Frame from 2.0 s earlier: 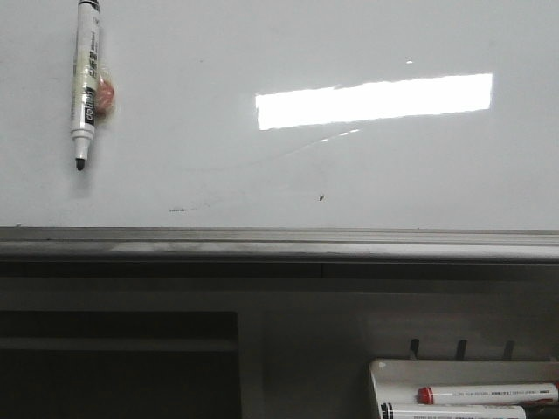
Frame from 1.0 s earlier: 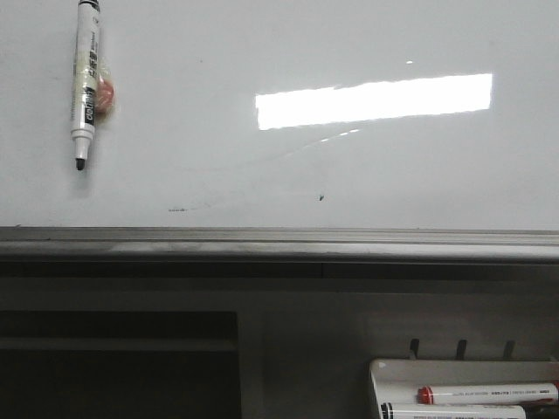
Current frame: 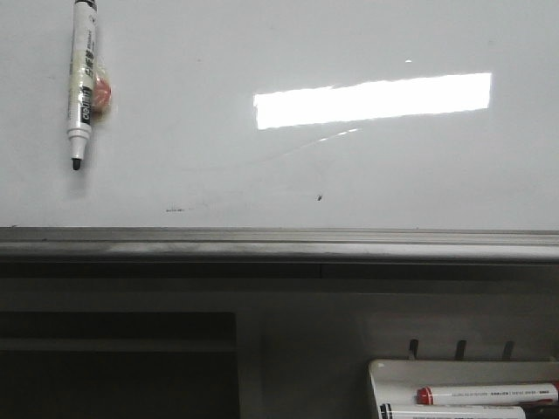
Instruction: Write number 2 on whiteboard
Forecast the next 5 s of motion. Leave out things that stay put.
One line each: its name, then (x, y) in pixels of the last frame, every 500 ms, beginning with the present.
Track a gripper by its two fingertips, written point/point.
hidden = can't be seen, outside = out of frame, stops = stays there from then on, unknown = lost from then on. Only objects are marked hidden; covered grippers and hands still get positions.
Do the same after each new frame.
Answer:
black whiteboard marker with taped red magnet: (86, 80) (86, 80) (86, 80) (86, 80) (100, 72) (172, 53) (255, 117) (253, 138) (246, 141) (223, 115) (218, 51)
left gripper: outside outside outside (118, 101)/(39, 42) (115, 137)/(105, 92) (154, 141)/(132, 94) (185, 220)/(166, 164) (183, 229)/(168, 172) (182, 233)/(162, 175) outside outside
right gripper: outside outside outside outside outside outside outside (279, 63)/(314, 80) (288, 105)/(307, 107) (269, 83)/(286, 87) outside

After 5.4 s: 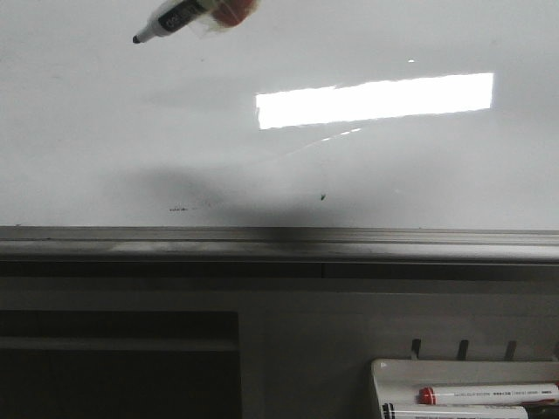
black whiteboard marker with taped red magnet: (214, 0) (241, 9) (268, 17) (283, 36) (279, 69) (274, 102) (318, 107) (290, 113) (263, 120) (229, 108) (214, 101)
left gripper: outside outside outside outside outside outside outside outside (52, 98)/(19, 31) (140, 162)/(118, 104) (175, 184)/(157, 133)
right gripper: outside outside outside (305, 20)/(315, 24) (298, 53)/(309, 57) (291, 85)/(303, 89) (339, 90)/(351, 94) (312, 93)/(326, 96) (286, 96)/(300, 99) (250, 82)/(266, 84) (234, 71)/(251, 73)

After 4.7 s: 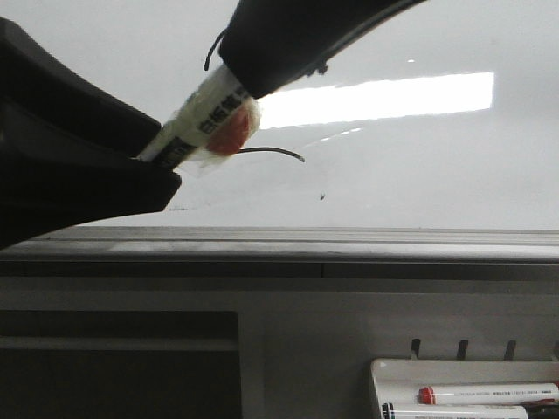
black whiteboard marker with taped red magnet: (215, 104) (213, 100) (177, 74) (90, 40) (71, 72) (99, 94) (103, 96) stops
left gripper: (175, 188)/(157, 133) (175, 182)/(156, 133) (155, 153)/(128, 115) (102, 110)/(63, 72) (90, 138)/(67, 66) (120, 154)/(112, 77) (137, 140)/(114, 68) (110, 83)/(51, 107) outside outside outside
right gripper: (236, 77)/(252, 79) (233, 67)/(250, 69) (231, 61)/(249, 63) outside outside outside outside outside outside outside outside

